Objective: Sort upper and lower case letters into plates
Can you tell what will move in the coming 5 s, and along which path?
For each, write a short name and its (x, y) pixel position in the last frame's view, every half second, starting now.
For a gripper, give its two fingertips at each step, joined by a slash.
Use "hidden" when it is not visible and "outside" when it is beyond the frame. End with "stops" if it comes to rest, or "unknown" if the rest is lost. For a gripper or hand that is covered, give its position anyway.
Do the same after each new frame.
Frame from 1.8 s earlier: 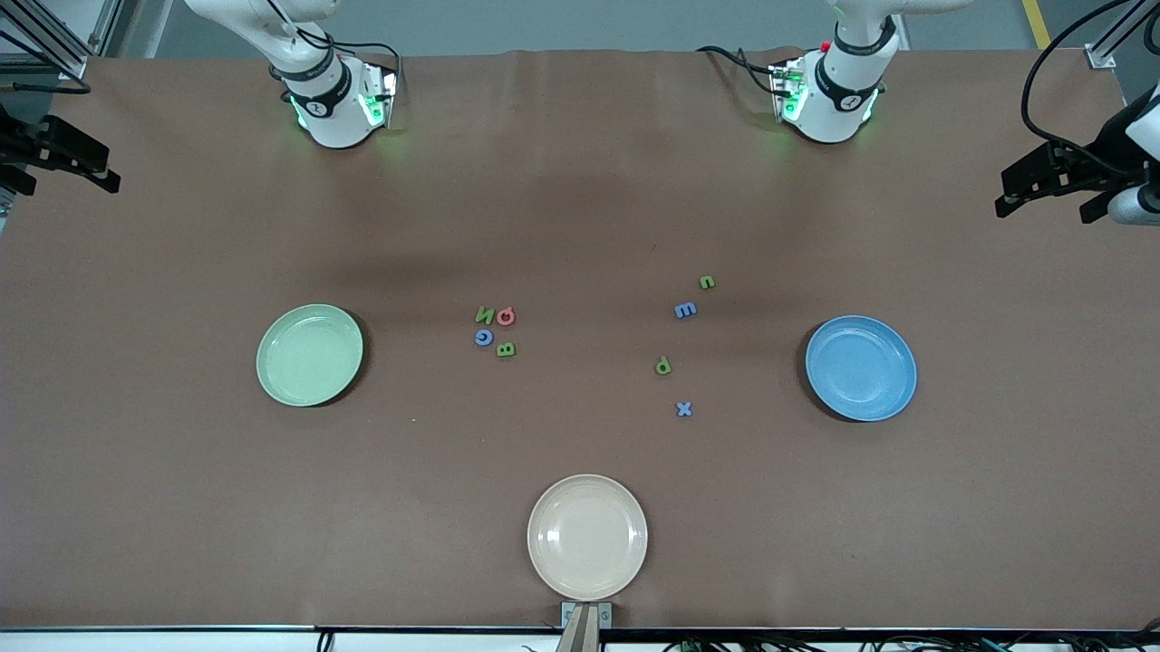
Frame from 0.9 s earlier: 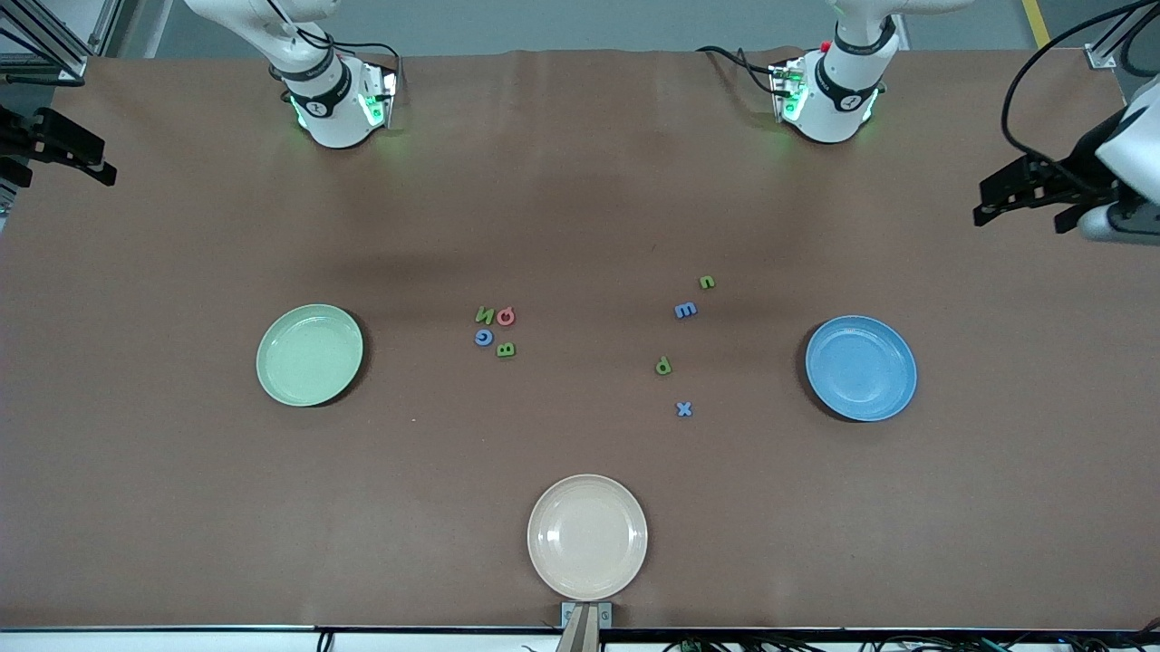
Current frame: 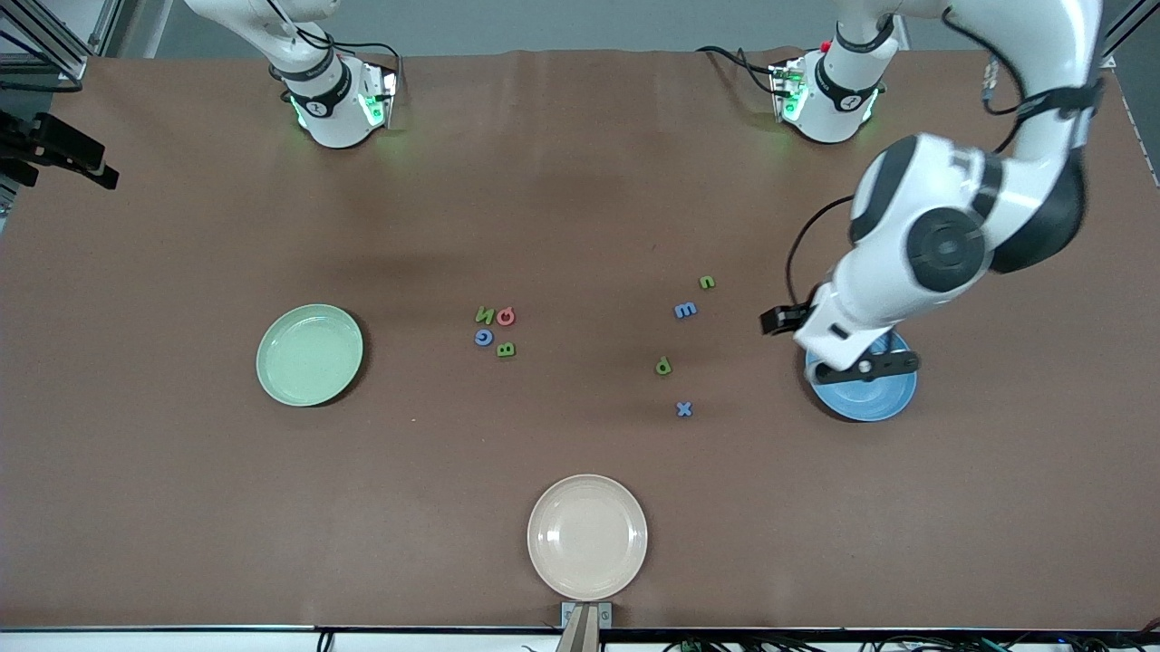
robot's left gripper: (771, 331)/(830, 323) (704, 381)/(754, 369) (675, 394)/(721, 382) (671, 405)/(716, 393) (663, 414)/(707, 403) (667, 416)/(700, 408) (674, 417)/(690, 413) (694, 415)/(707, 411) (781, 382)/(794, 380) (849, 362)/(863, 361) (863, 367)/(876, 368)
robot's right gripper: (41, 181)/(115, 183) (99, 251)/(165, 253) (226, 297)/(285, 293) (376, 317)/(430, 317) (454, 323)/(502, 326) (478, 340)/(516, 342) (490, 340)/(526, 341) (487, 350)/(521, 348) (491, 352)/(524, 350) (495, 354)/(526, 352) (500, 357)/(517, 356)

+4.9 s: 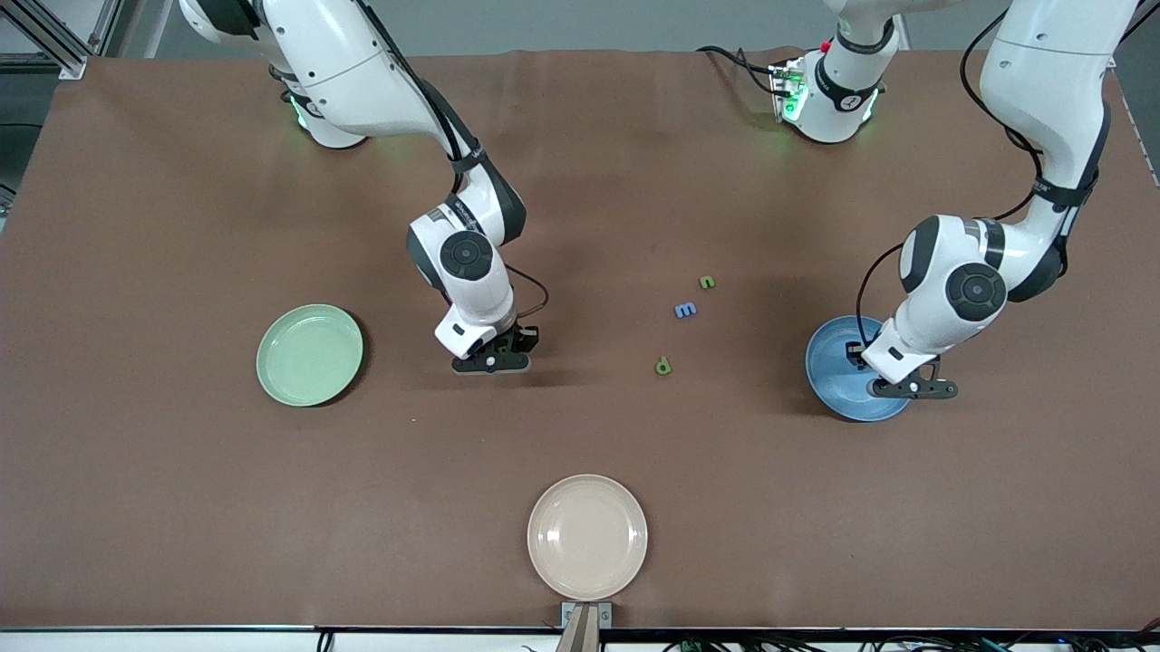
robot's left gripper: (862, 367)/(875, 367) (869, 368)/(884, 369) (819, 368)/(868, 366) (724, 365)/(770, 348) (657, 373)/(700, 354) (640, 376)/(679, 357) (650, 375)/(673, 364) (654, 373)/(665, 367) (684, 384)/(696, 377) (776, 362)/(790, 356) (830, 353)/(843, 349)
robot's right gripper: (500, 357)/(517, 356) (471, 360)/(488, 360) (378, 358)/(397, 358) (304, 346)/(322, 344) (299, 340)/(319, 338) (294, 339)/(339, 335) (396, 328)/(443, 335) (457, 339)/(488, 346) (471, 338)/(501, 346) (480, 334)/(505, 339) (479, 336)/(495, 340)

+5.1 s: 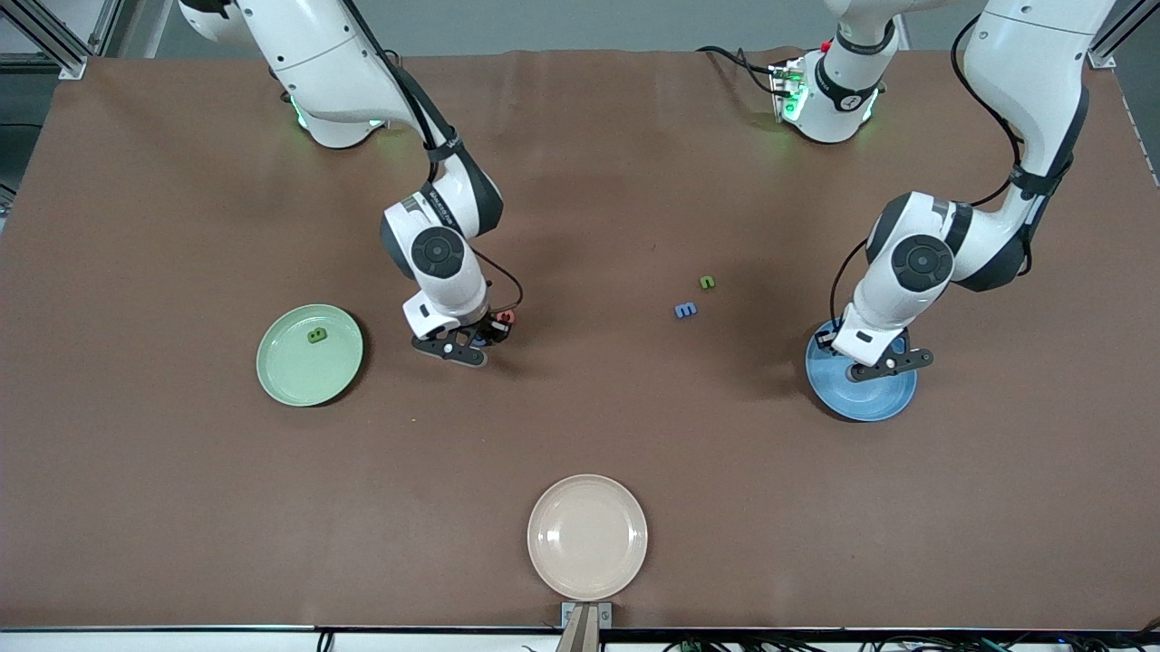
blue letter G: (478, 340) hidden hidden (330, 348) (333, 350) hidden (333, 350) stops
robot's left gripper: (834, 352)/(848, 349) (850, 352)/(864, 349) (840, 355)/(866, 351) (795, 344)/(846, 339) (723, 306)/(770, 294) (695, 287)/(737, 277) (683, 279)/(725, 268) (685, 284)/(726, 271) (684, 284)/(713, 274) stops
robot's right gripper: (474, 336)/(489, 340) (390, 345)/(407, 348) (337, 345)/(355, 346) (315, 346)/(332, 346) (312, 338)/(353, 337) (376, 324)/(423, 330) (442, 331)/(486, 342) (459, 322)/(502, 333) (460, 312)/(503, 322) stops

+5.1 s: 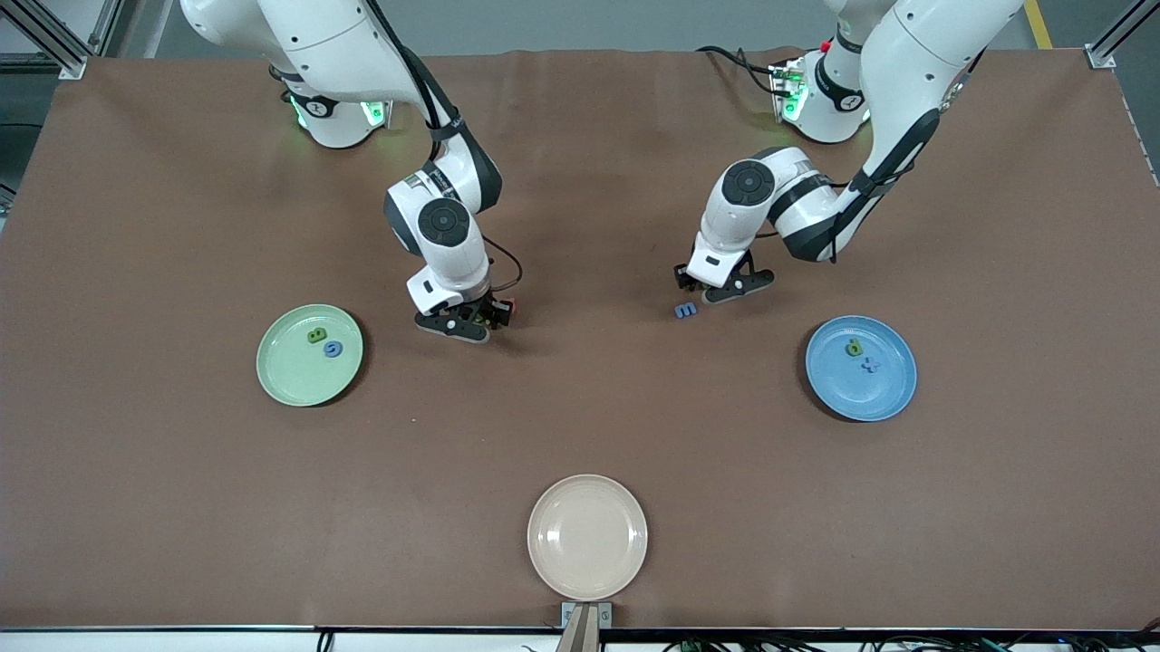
green letter N: (484, 315) hidden hidden hidden hidden (299, 360) stops
robot's left gripper: (690, 288)/(714, 280) (697, 289)/(713, 284) (708, 297)/(720, 292) (755, 343)/(767, 339) (833, 372)/(846, 368) (830, 375)/(842, 371) (827, 371)/(847, 365) (787, 351)/(835, 337) (693, 316)/(740, 302) (668, 316)/(712, 303) (662, 317)/(704, 305)
robot's right gripper: (468, 319)/(495, 325) (473, 319)/(488, 323) (447, 326)/(462, 330) (352, 345)/(369, 347) (279, 359)/(296, 358) (287, 367)/(303, 367) (281, 364)/(315, 363) (326, 339)/(372, 341) (419, 304)/(463, 319) (470, 287)/(509, 307) (484, 295)/(517, 314)

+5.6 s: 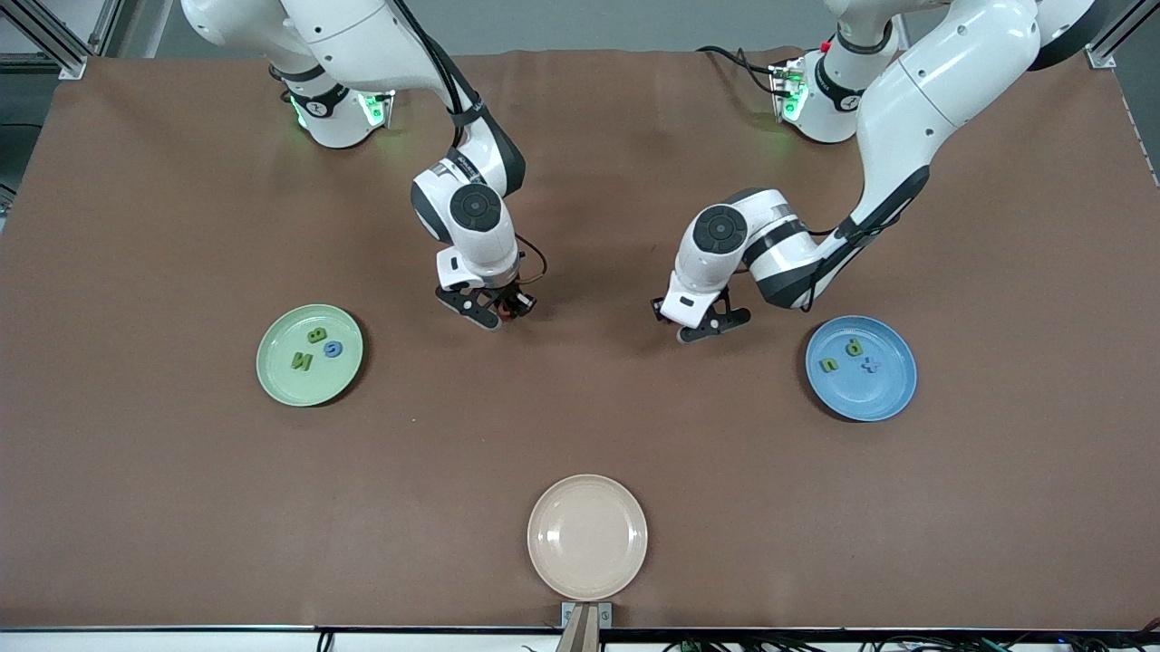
red letter Q: (507, 310) hidden hidden hidden hidden hidden hidden (339, 335) stops
robot's left gripper: (668, 318)/(695, 309) (670, 317)/(688, 311) (687, 331)/(705, 324) (774, 372)/(794, 365) (849, 388)/(870, 385) (855, 391)/(876, 391) (847, 392)/(886, 393) (881, 382)/(935, 383) (892, 376)/(946, 377) (891, 376)/(945, 376) (885, 372)/(937, 373)
robot's right gripper: (500, 304)/(516, 313) (488, 307)/(503, 316) (415, 323)/(431, 329) (336, 330)/(354, 334) (316, 332)/(333, 335) (316, 327)/(334, 330) (314, 324)/(344, 327) (298, 327)/(345, 330) (248, 326)/(302, 327) (150, 309)/(213, 310) (103, 302)/(171, 305)

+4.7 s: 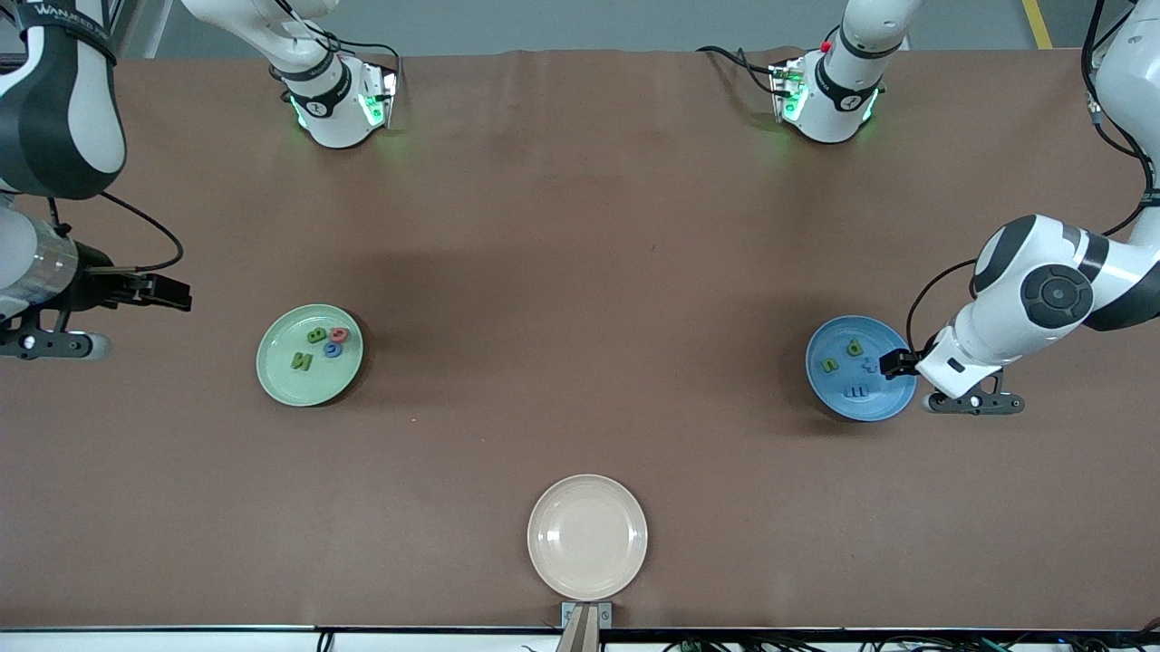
robot's left gripper: (891, 376)/(945, 376) (882, 367)/(934, 368) (926, 348)/(982, 349) (978, 324)/(1036, 321) (1002, 314)/(1063, 311) (1005, 294)/(1074, 293) (1029, 275)/(1104, 271) (1037, 254)/(1114, 251) stops
robot's right gripper: (119, 302)/(186, 304) (90, 303)/(158, 305) (80, 301)/(148, 302) (78, 303)/(146, 303) (83, 294)/(149, 294) (77, 284)/(144, 285) (66, 262)/(134, 262) (47, 216)/(117, 215) (39, 199)/(110, 198) (46, 189)/(119, 186) (43, 187)/(117, 184)

